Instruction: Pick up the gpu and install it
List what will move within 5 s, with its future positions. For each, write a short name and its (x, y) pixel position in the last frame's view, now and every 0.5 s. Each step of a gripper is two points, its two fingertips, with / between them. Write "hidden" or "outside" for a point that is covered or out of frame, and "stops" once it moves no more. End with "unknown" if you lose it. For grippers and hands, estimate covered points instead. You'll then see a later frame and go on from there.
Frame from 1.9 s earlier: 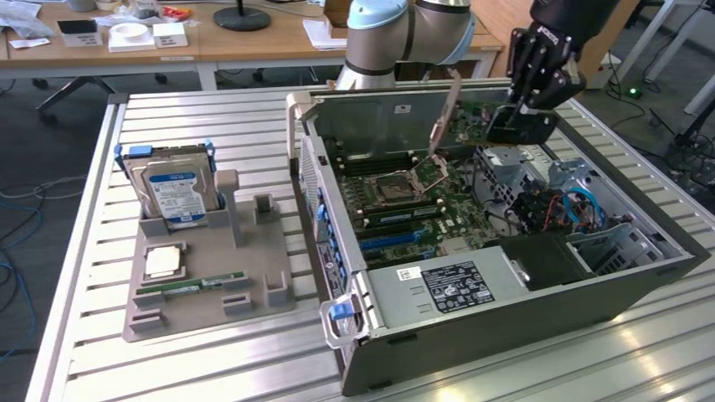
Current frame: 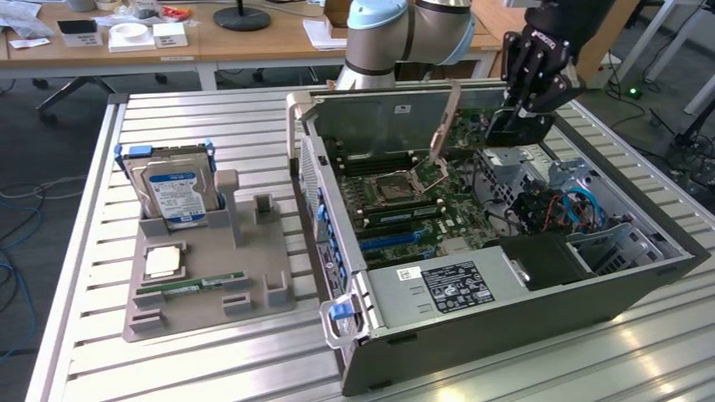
green graphics card with black heatsink: (493, 126) (488, 131) (483, 136) (477, 140) (471, 144) (470, 145) (467, 145) (462, 146) (458, 149) (455, 152) (451, 155)
gripper: (505, 122)/(511, 130) (500, 125)/(506, 133) (495, 130)/(500, 138) (489, 135)/(495, 143) (484, 139)/(490, 148) (484, 140)/(489, 148) (482, 140)/(487, 148) (477, 141)/(482, 149) (471, 143)/(476, 151) (467, 147)/(472, 155) (462, 151)/(467, 159)

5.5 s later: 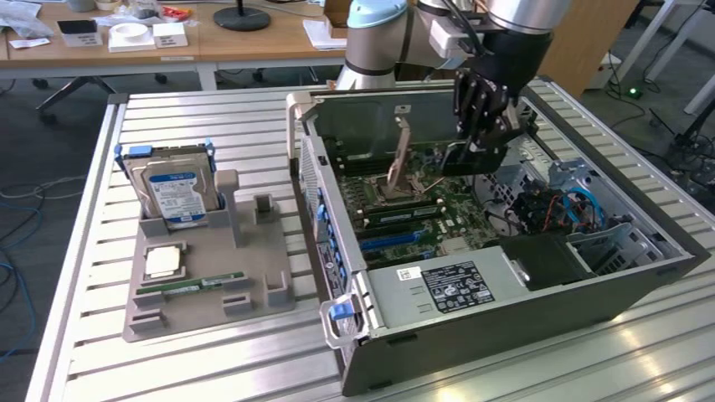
green graphics card with black heatsink: (447, 159) (443, 162) (440, 166) (436, 169) (434, 171) (432, 173) (431, 175) (430, 178) (428, 181) stops
gripper: (460, 153)/(465, 162) (456, 157)/(461, 165) (452, 161)/(457, 170) (448, 165)/(453, 173) (445, 168)/(449, 176) (444, 169)/(448, 177) (443, 170)/(448, 178) (441, 173)/(446, 181) (440, 176)/(444, 185) stops

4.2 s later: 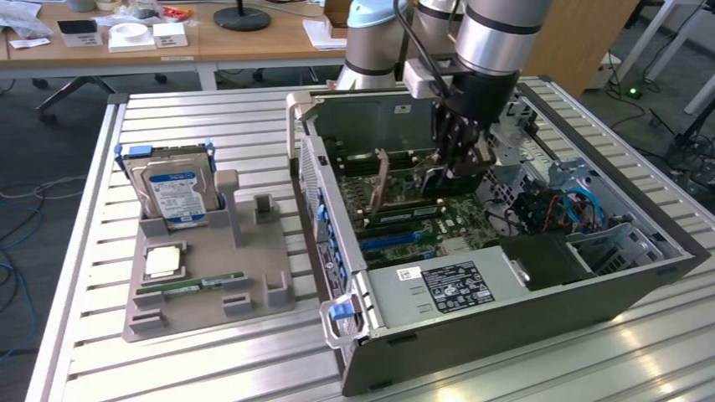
green graphics card with black heatsink: (427, 182) (425, 184) (424, 186) (423, 188) (422, 190) (421, 191) (420, 193) stops
gripper: (439, 177)/(444, 186) (438, 179)/(442, 188) (436, 181)/(441, 189) (435, 183)/(439, 191) (433, 185)/(438, 194) (433, 186)/(437, 194) (431, 188)/(436, 196) stops

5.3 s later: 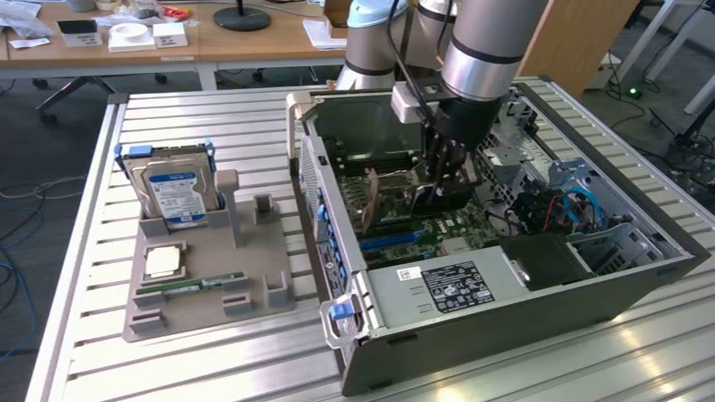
green graphics card with black heatsink: (418, 198) (417, 200) (415, 202) (414, 203) (412, 205) (410, 207) (409, 208) (407, 209) stops
gripper: (430, 194)/(434, 202) (428, 195)/(433, 204) (427, 198)/(431, 206) (426, 198)/(430, 207) (423, 199)/(428, 207) (422, 200)/(427, 209) (421, 202)/(426, 210) (420, 202)/(425, 211) (418, 203)/(422, 212) stops

